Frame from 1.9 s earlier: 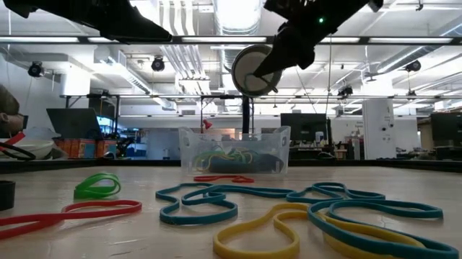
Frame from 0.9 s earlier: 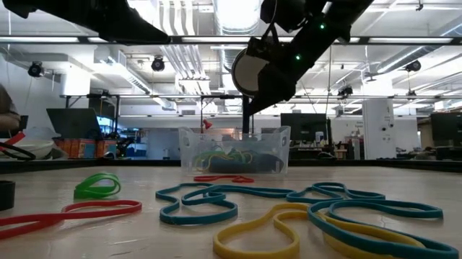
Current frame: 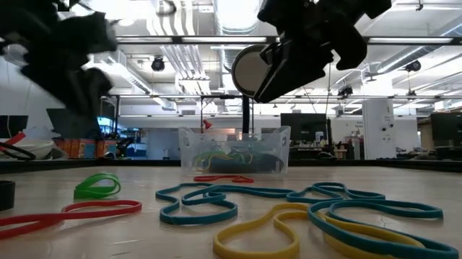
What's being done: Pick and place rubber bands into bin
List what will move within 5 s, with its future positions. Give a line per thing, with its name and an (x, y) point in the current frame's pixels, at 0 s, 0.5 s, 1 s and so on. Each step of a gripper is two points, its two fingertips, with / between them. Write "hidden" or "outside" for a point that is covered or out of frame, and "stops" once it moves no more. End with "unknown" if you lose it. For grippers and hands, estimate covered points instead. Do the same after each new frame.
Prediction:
red rubber band: hidden hidden hidden hidden hidden hidden hidden hidden hidden (162, 89) (219, 89)
robot's left gripper: (96, 117)/(86, 113) outside outside outside outside outside outside (27, 132)/(27, 132) (98, 63)/(98, 63) (165, 45)/(165, 45) (203, 47)/(203, 47)
robot's right gripper: (264, 100)/(258, 100) (277, 117)/(273, 117) (278, 121)/(274, 120) stops

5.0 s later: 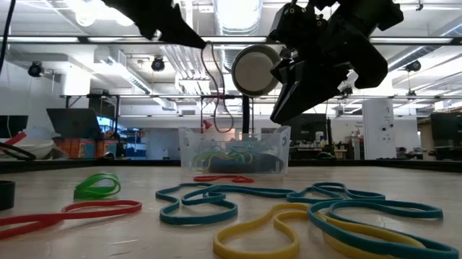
red rubber band: (219, 89) (213, 117) (227, 130) (228, 138) (228, 153) stops
teal rubber band: (335, 194) (335, 194) (335, 194) (335, 194) (335, 194) (335, 194) (335, 194) (338, 193) (331, 173) (318, 142) (258, 98)
robot's left gripper: (203, 47)/(203, 47) (215, 78)/(215, 78) (220, 108)/(220, 108) (220, 103)/(221, 104) (211, 102)/(211, 104) (199, 96)/(197, 98) (196, 100)/(194, 103) stops
robot's right gripper: (278, 121)/(275, 121) (278, 121)/(275, 121) (282, 124)/(278, 124) (281, 124)/(278, 124) (288, 119)/(284, 120) (320, 114)/(314, 116) (337, 186)/(326, 186) (335, 191)/(326, 191) (322, 178)/(322, 178) (287, 102)/(287, 102) (248, 51)/(248, 51)

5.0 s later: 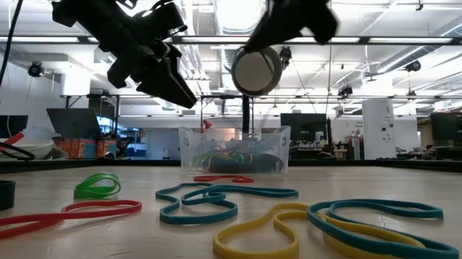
teal rubber band: (258, 98) (250, 111) (243, 128) (244, 144) (242, 149) stops
robot's left gripper: (194, 102)/(191, 106) (194, 102)/(192, 105) (194, 102)/(191, 106) (194, 102)/(192, 105) (192, 105)/(188, 108) (161, 116)/(151, 113) (130, 112)/(115, 105) (112, 176)/(97, 176) (108, 177)/(91, 174) (112, 172)/(96, 169) (103, 163)/(86, 159)
robot's right gripper: (248, 51)/(248, 51) (247, 70)/(247, 70) (251, 99)/(251, 99) (256, 118)/(257, 117) (254, 113)/(252, 112) (277, 106)/(269, 106) (311, 148)/(304, 146) (313, 151)/(306, 150) stops

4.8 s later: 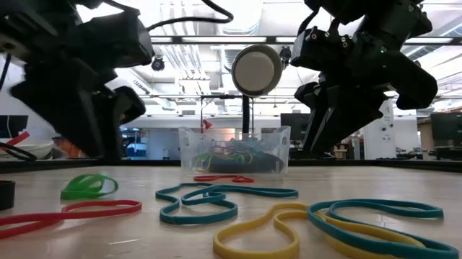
green rubber band: (89, 188) (89, 188) (89, 187) (105, 175) (145, 146) (196, 93) (214, 105) (214, 131) (213, 145) (213, 153) (213, 153)
robot's left gripper: (115, 160)/(100, 156) (99, 175)/(81, 171) (95, 180)/(83, 179) (95, 179)/(95, 179) (141, 132)/(141, 132) (198, 65)/(198, 65) (214, 94)/(214, 94) (214, 117)/(214, 117) (210, 108)/(211, 111) (144, 97)/(134, 93) (96, 99)/(73, 89)
robot's right gripper: (314, 153)/(307, 151) (314, 152)/(307, 151) (313, 152)/(307, 151) (313, 152)/(307, 151) (313, 153)/(308, 151) (312, 152)/(307, 151) (311, 152)/(306, 151) (312, 152)/(306, 151) (311, 152)/(307, 151) (319, 161)/(314, 160) (314, 160)/(310, 158)

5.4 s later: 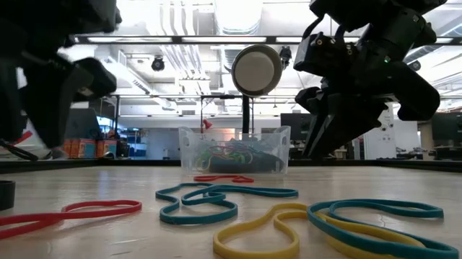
wide black rubber band: (3, 195) (3, 195) (5, 193) (59, 166) (138, 108) (194, 71) (223, 102) (228, 124) (227, 125) (228, 129) (231, 140)
robot's left gripper: (54, 143)/(21, 137) (9, 195)/outside outside (100, 153)/(100, 153) (169, 72)/(169, 72) (208, 35)/(208, 35) (231, 80)/(231, 80) (236, 104)/(236, 104) (234, 107)/(234, 107) (232, 106)/(232, 107) (228, 103)/(229, 106)
robot's right gripper: (312, 158)/(307, 157) (311, 157)/(307, 156) (311, 157)/(306, 156) (311, 157)/(306, 156) (311, 157)/(306, 156) (307, 155)/(303, 153) (308, 156)/(304, 155) (311, 159)/(307, 157) (311, 159)/(306, 157) (310, 158)/(306, 157) (300, 150)/(296, 149)

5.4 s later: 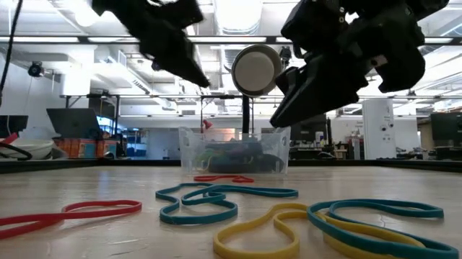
red rubber band: (224, 178) (224, 178) (224, 178) (227, 178) (231, 178) (250, 170) (255, 134) (259, 106) (258, 120) (257, 134) (256, 142)
robot's left gripper: (209, 87)/(207, 88) (154, 66)/(151, 66) (136, 48)/(134, 48) stops
robot's right gripper: (279, 125)/(275, 125) (246, 154)/(244, 152) (239, 181)/(238, 179) (262, 182)/(261, 180) (282, 188)/(281, 188) (296, 165)/(296, 165) (263, 87)/(263, 87) (257, 59)/(257, 59) (259, 80)/(259, 80) (264, 106)/(264, 106) (261, 105)/(258, 105)

